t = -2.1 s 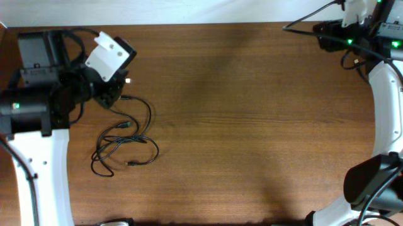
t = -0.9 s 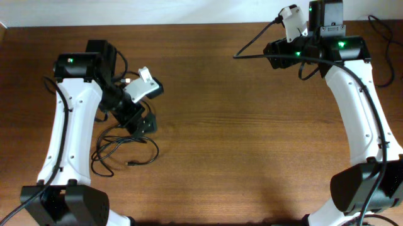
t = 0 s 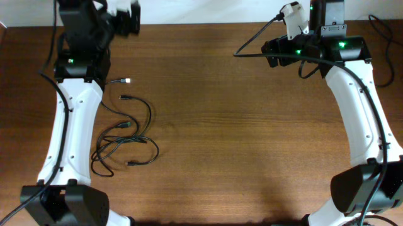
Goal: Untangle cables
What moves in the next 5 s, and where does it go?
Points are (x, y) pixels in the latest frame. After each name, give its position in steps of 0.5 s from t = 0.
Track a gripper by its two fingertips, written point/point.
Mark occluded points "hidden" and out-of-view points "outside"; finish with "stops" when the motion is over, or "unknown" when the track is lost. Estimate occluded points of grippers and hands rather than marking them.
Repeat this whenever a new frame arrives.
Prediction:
black cable with dark plugs: (121, 137) (121, 137) (121, 137) (121, 137) (121, 137) (121, 137) (121, 137) (122, 138) (124, 140) (167, 97) (193, 93)
black cable with silver plug: (125, 130) (125, 130) (125, 130) (125, 130) (125, 130) (125, 130) (125, 130) (127, 130) (131, 131) (175, 80) (208, 77)
robot's left gripper: (99, 0)/(136, 9) (71, 62)/(113, 69) (86, 103)/(122, 109) (121, 119)/(150, 132) (101, 104)/(126, 132) (124, 110)/(138, 138) (126, 134)/(137, 156) (122, 137)/(131, 156) (136, 145)/(136, 145) (173, 71)/(173, 72) (210, 70)/(210, 71)
robot's right gripper: (263, 50)/(288, 40) (262, 49)/(289, 42) (255, 53)/(281, 44) (255, 58)/(281, 50) (255, 60)/(281, 52) (256, 62)/(281, 54) (256, 64)/(281, 56) (256, 64)/(281, 55) (256, 64)/(281, 54) (288, 43)/(317, 37) (307, 39)/(338, 36)

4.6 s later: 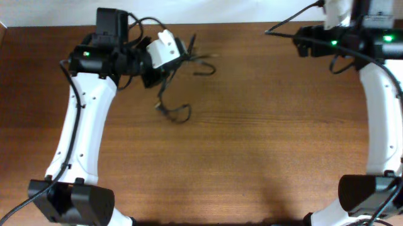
black cable with dark plugs: (174, 90) (196, 94) (210, 96) (212, 98) (214, 99) (215, 99) (215, 99) (222, 97) (239, 95) (246, 89) (250, 82)
black cable with silver plug: (182, 72) (212, 78) (231, 82) (231, 83) (231, 84) (231, 85) (230, 82) (240, 80) (267, 87) (276, 86) (279, 85)
robot's left gripper: (179, 64)/(179, 64) (213, 73)/(213, 74) (221, 74)/(230, 96) (186, 45)/(205, 68) (179, 33)/(200, 55) (147, 26)/(179, 39) (139, 21)/(174, 35) (139, 27)/(173, 40) (140, 33)/(174, 46) (202, 50)/(220, 67) (235, 48)/(244, 77)
robot's right gripper: (296, 39)/(326, 34) (307, 39)/(338, 36) (307, 41)/(337, 38) (306, 41)/(334, 51) (263, 44)/(282, 69) (257, 66)/(263, 95) (246, 93)/(246, 110) (234, 57)/(234, 57) outside outside (288, 0)/(288, 0)

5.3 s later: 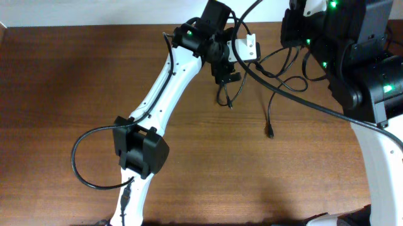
black cable with dark plugs: (252, 78) (253, 79) (253, 81) (254, 81) (235, 70) (201, 55) (188, 58) (174, 61) (170, 63) stops
black cable with silver plug: (281, 83) (283, 84) (283, 85) (283, 86) (282, 73) (294, 57) (327, 66) (361, 75) (386, 83) (399, 119) (401, 168)
robot's left gripper: (237, 46)/(240, 77) (248, 55)/(246, 85) (250, 71)/(249, 89) (245, 73)/(244, 82) (232, 68)/(232, 68) (123, 36)/(123, 36) (99, 42)/(99, 42) (135, 41)/(135, 41) (145, 42)/(145, 42) (145, 45)/(145, 45) (143, 46)/(143, 46)
robot's right gripper: (292, 2)/(292, 2) (293, 6)/(293, 6) (293, 8)/(293, 8) (293, 8)/(293, 8) (311, 14)/(311, 14) outside outside outside outside outside outside

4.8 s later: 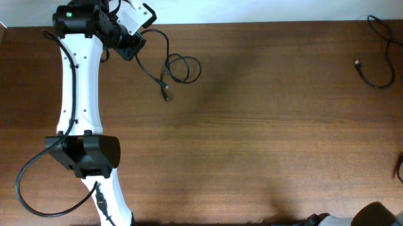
black cable with dark plugs: (171, 65) (171, 65) (171, 65) (172, 66) (174, 66) (174, 67) (176, 68) (254, 102) (275, 100) (256, 86) (247, 81)
black cable with silver plug: (401, 168) hidden hidden hidden hidden hidden (397, 122) (397, 122) hidden (397, 122) (397, 122)
robot's left gripper: (143, 45)/(143, 45) (144, 46)/(144, 46) (144, 46)/(144, 46) (146, 46)/(146, 46) (148, 47)/(148, 47) (148, 49)/(148, 49) (151, 49)/(151, 49) (236, 62)/(236, 62) (248, 61)/(248, 61) (229, 49)/(229, 49) (225, 51)/(225, 51)
robot's right gripper: outside outside outside outside outside outside outside (342, 27)/(383, 29) (326, 48)/(362, 52) (276, 70)/(306, 69) (253, 57)/(280, 50)

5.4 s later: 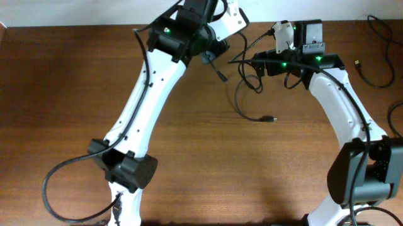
black cable with dark plugs: (246, 78) (225, 64) (221, 63) (222, 64) (227, 66) (234, 69) (242, 72) (234, 30) (142, 41) (215, 56) (236, 70)
robot's left gripper: (218, 38)/(218, 38) (196, 27)/(196, 27) (195, 29)/(195, 29) (195, 30)/(195, 30) (205, 32)/(205, 32) (211, 35)/(211, 35) (220, 38)/(220, 38) (143, 23)/(143, 23) (138, 26)/(138, 26) (200, 30)/(200, 30) (239, 50)/(239, 50)
robot's right gripper: (253, 61)/(279, 53) (246, 61)/(271, 54) (237, 71)/(251, 52) (239, 77)/(243, 53) (240, 77)/(244, 53) (253, 70)/(259, 46) (250, 56)/(250, 56) (367, 47)/(367, 47) (359, 53)/(359, 53) (284, 61)/(284, 61) (279, 62)/(279, 62)

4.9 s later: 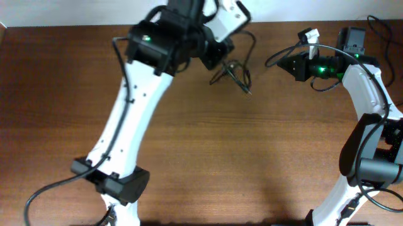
black cable with dark plugs: (236, 66) (240, 87) (226, 92) (223, 94) stops
robot's left gripper: (230, 43)/(230, 43) (217, 53)/(228, 66) (204, 4)/(230, 32) (203, 3)/(230, 31) (201, 10)/(227, 37) (196, 14)/(223, 40) (194, 19)/(221, 45) (194, 20)/(220, 46) (192, 22)/(219, 48) (188, 23)/(215, 49) (187, 26)/(214, 52)
robot's right gripper: (278, 63)/(278, 63) (296, 49)/(309, 44) (297, 62)/(319, 59) (258, 74)/(284, 88) (250, 87)/(265, 111) (240, 82)/(254, 104) (251, 84)/(266, 109) (246, 92)/(259, 114) (240, 78)/(251, 102) (240, 81)/(252, 102) (246, 84)/(259, 105)

